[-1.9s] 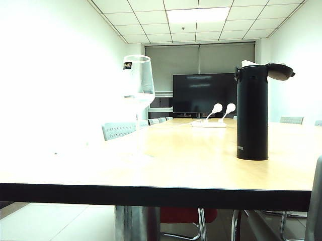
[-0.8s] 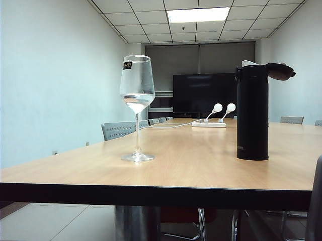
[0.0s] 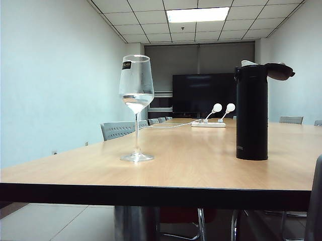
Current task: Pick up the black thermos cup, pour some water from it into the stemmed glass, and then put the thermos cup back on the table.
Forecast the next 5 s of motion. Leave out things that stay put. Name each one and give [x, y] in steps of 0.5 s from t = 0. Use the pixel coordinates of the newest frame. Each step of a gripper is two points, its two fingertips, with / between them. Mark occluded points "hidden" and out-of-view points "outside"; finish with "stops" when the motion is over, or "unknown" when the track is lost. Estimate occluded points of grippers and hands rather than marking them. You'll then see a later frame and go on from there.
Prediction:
robot's left gripper: outside outside [15, 5]/outside [68, 36]/[102, 16] [81, 55]/[116, 38] [91, 60]/[127, 45] [91, 60]/[127, 46] [91, 61]/[127, 47] [91, 61]/[127, 47] [90, 64]/[126, 50] [90, 64]/[126, 50]
robot's right gripper: outside outside outside [275, 4]/[309, 13] [249, 54]/[281, 59] [241, 88]/[271, 90] [238, 99]/[268, 101] [236, 104]/[266, 105] [235, 104]/[264, 105] [235, 103]/[264, 103] [239, 103]/[260, 104]

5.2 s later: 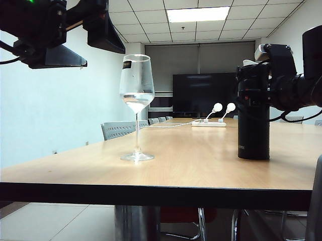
black thermos cup: [254, 111] [256, 92] [232, 55] [217, 29] [203, 37] [195, 45] [188, 45] [187, 50] [186, 53] [184, 56] [183, 55]
robot's left gripper: [90, 64]/[126, 51] [83, 62]/[121, 53] [87, 46]/[124, 36] [87, 36]/[124, 26] [81, 47]/[119, 39] [81, 47]/[119, 39] [80, 51]/[118, 44] [80, 53]/[118, 47] stops
robot's right gripper: [239, 103]/[260, 104] [241, 93]/[262, 94] [212, 38]/[232, 42] [199, 17]/[218, 22] [183, 27]/[202, 26] [177, 35]/[195, 33] [168, 40]/[184, 33] [168, 49]/[183, 39] [168, 51]/[181, 39] [166, 57]/[178, 43] [165, 55]/[175, 39]

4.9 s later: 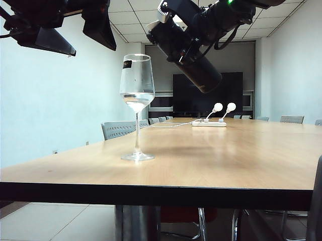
black thermos cup: [184, 55] [182, 53] [181, 53] [179, 57] [180, 54] [180, 50] [179, 49] stops
robot's left gripper: [79, 54]/[117, 48] [79, 54]/[117, 48] [79, 55]/[117, 48] [78, 58]/[116, 52] [78, 59]/[116, 53] [77, 61]/[116, 55] [76, 63]/[115, 57] stops
robot's right gripper: [166, 56]/[176, 41] [165, 55]/[173, 38] [165, 56]/[173, 38] [163, 61]/[171, 42] [164, 60]/[169, 40] [165, 58]/[169, 36] [165, 58]/[167, 35] stops

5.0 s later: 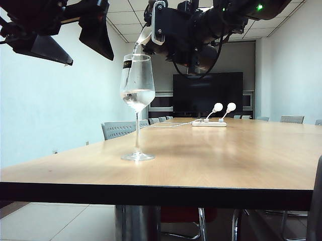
black thermos cup: [179, 47] [179, 47] [179, 47] [179, 46] [179, 46] [179, 46] [179, 46] [179, 47] [182, 49] [217, 21] [252, 28]
robot's right gripper: [165, 56]/[167, 34] [165, 56]/[167, 33] [165, 56]/[167, 33] [165, 56]/[166, 33] [165, 56]/[167, 33] [165, 56]/[166, 32] [165, 56]/[166, 32] [164, 55]/[170, 34] [164, 50]/[177, 36] [196, 13]/[217, 8] [234, 15]/[260, 12]

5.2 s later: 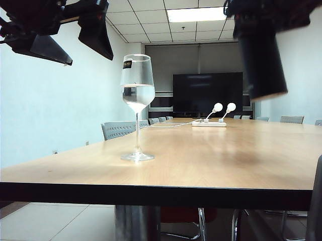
black thermos cup: [259, 41] [246, 100] [250, 103] [248, 108] [247, 110] stops
robot's left gripper: [75, 64]/[114, 58] [75, 63]/[114, 57] [75, 63]/[114, 58] [75, 63]/[114, 58] [75, 64]/[114, 58] [75, 64]/[114, 58] [74, 62]/[113, 55] [60, 35]/[100, 25] outside outside outside
robot's right gripper: [235, 37]/[261, 35] [227, 96]/[250, 96] [235, 94]/[258, 95] [230, 100]/[252, 100] [229, 101]/[251, 100] [224, 95]/[256, 94] [234, 102]/[266, 100] [252, 66]/[288, 66] outside outside outside

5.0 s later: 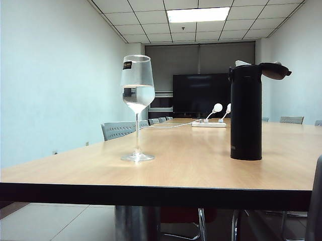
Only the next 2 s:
robot's left gripper: outside [4, 114]/[4, 114] outside outside outside

